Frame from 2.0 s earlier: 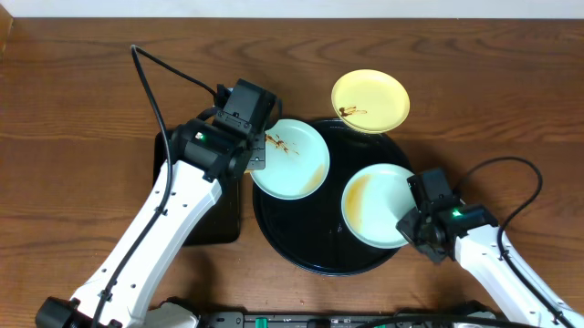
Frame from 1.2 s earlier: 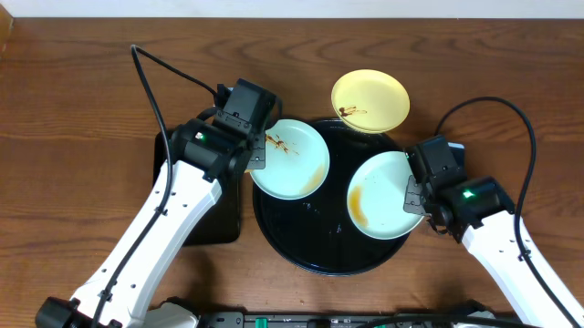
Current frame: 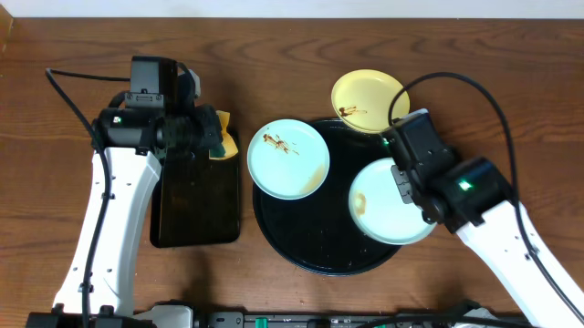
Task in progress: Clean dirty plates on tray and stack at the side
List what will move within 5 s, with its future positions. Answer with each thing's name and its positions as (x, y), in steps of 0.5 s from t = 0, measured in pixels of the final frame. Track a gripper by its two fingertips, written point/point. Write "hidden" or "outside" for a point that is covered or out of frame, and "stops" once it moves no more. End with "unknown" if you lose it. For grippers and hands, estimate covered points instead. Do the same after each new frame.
pale green plate with faint smear: (394, 200) (400, 200) (400, 200) (399, 200) (398, 199) (382, 199) (387, 195) (391, 191) (396, 188) (421, 171) (407, 177)
robot's right gripper: (424, 164)/(424, 164) (400, 183)/(434, 180) (419, 198)/(465, 221) (403, 222)/(440, 249) (401, 221)/(424, 244) (411, 227)/(411, 227) (415, 226)/(415, 226) (432, 199)/(432, 199) (440, 187)/(440, 187) (467, 161)/(467, 161) (435, 167)/(435, 167)

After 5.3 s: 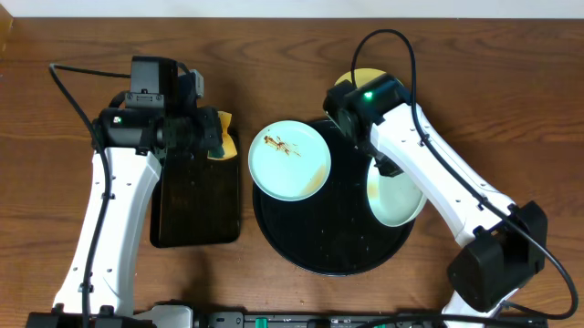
pale green plate with faint smear: (399, 180) (436, 145) (498, 111) (524, 121) (506, 127) (495, 131) stops
robot's right gripper: (426, 156)/(426, 156) (449, 120)/(449, 120) (562, 120)/(562, 120) (548, 146)/(548, 146) (515, 148)/(540, 168) (548, 103)/(581, 129) (401, 85)/(435, 104) (386, 97)/(413, 122) (381, 104)/(403, 131) (378, 104)/(395, 127) (387, 120)/(387, 120)

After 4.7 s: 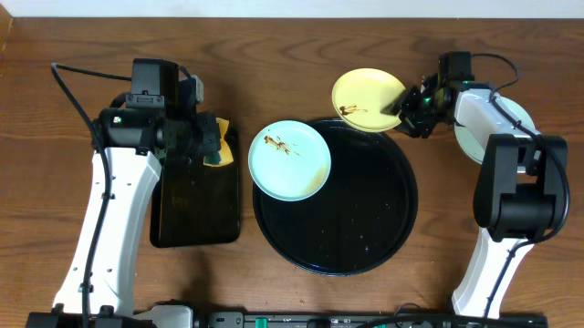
yellow plate: (370, 100) (359, 103) (379, 111) (367, 146) (355, 181) (361, 196) (379, 197) (379, 201) (376, 205) (372, 208) (370, 208)
yellow and green sponge: (217, 142) (217, 142) (217, 142) (216, 152) (216, 162) (219, 167) (225, 170) (221, 174) (215, 179) stops
black rectangular tray: (195, 187) (195, 187) (195, 187) (195, 187) (195, 187) (195, 187) (195, 187) (191, 189) (186, 192) (182, 195) (180, 200)
robot's left gripper: (211, 140)/(213, 139) (211, 140)/(213, 140) (211, 140)/(213, 140) (190, 140)/(192, 140) (195, 164)/(196, 163) (225, 169)/(226, 169) (225, 167)/(227, 167) (185, 173)/(187, 173) (189, 173)/(190, 172) (206, 174)/(207, 174) (188, 174)/(190, 174)
robot's right gripper: (384, 113)/(391, 123) (387, 122)/(387, 122) (418, 122)/(418, 122) (402, 155)/(402, 155) (391, 193)/(391, 193) (391, 195)/(391, 195) (424, 200)/(424, 200) (419, 204)/(419, 204) (415, 211)/(415, 211) stops

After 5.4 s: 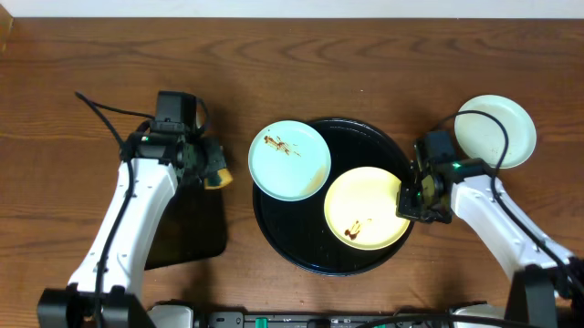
yellow plate: (368, 208) (366, 207) (365, 207) (365, 208) (363, 212) (361, 212) (360, 211) stops
yellow and green sponge: (217, 174) (290, 187) (347, 204) (368, 219) (369, 231) (354, 230) (353, 229) (345, 225) (336, 221) (333, 215) (347, 207)
robot's left gripper: (209, 165)/(210, 164) (289, 171)/(290, 171) (350, 203)/(351, 203) (375, 214)/(376, 214) (366, 229)/(367, 229) (352, 227)/(353, 227) (351, 226)/(352, 226) (351, 226)/(352, 226) (326, 223)/(328, 224) (338, 202)/(340, 202) (356, 201)/(357, 201)
robot's right gripper: (407, 212)/(407, 212) (404, 212)/(404, 212) (404, 213)/(404, 213) (404, 213)/(404, 213) (404, 216)/(404, 216) (402, 215)/(402, 215) (392, 216)/(402, 218) (394, 220)/(394, 220) stops

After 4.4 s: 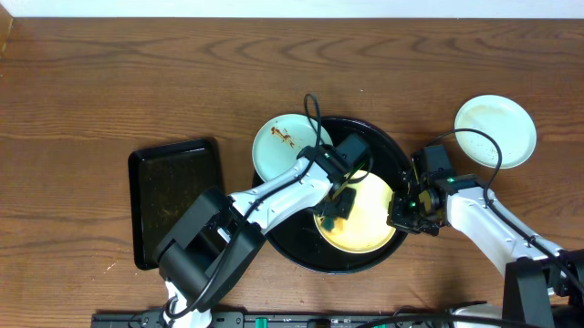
yellow and green sponge: (329, 218) (345, 206) (355, 212) (321, 209) (324, 222) (339, 225) (350, 208) (352, 204) (346, 213) (320, 210) (316, 206)
robot's left gripper: (332, 211)/(333, 211) (350, 197)/(352, 197) (355, 205)/(357, 205) (317, 199)/(319, 199) (316, 215)/(318, 215) (348, 222)/(349, 222) (351, 200)/(353, 200) (372, 195)/(373, 195) (350, 209)/(351, 209) (318, 202)/(319, 202) (313, 195)/(314, 196)

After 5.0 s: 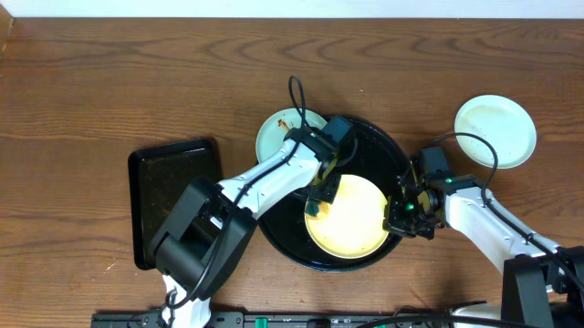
yellow plate: (348, 216) (349, 217) (358, 186) (390, 159) (418, 178) (443, 210) (466, 219) (466, 219) (466, 219) (464, 216) (461, 204)
yellow and green sponge: (316, 206) (316, 176) (272, 158) (242, 158) stops
robot's left gripper: (313, 195)/(314, 196) (308, 159)/(309, 159) (258, 144)/(259, 144) (232, 144)/(234, 144) (231, 145)/(232, 145) (232, 142)/(234, 142) stops
robot's right gripper: (386, 229)/(386, 229) (387, 228)/(387, 228) (395, 181)/(395, 181) (431, 163)/(431, 163) (447, 128)/(447, 128) (440, 126)/(440, 126) (415, 146)/(459, 148) (468, 182)/(499, 205) (477, 215)/(501, 247) (486, 227)/(499, 254) (483, 238)/(483, 238)

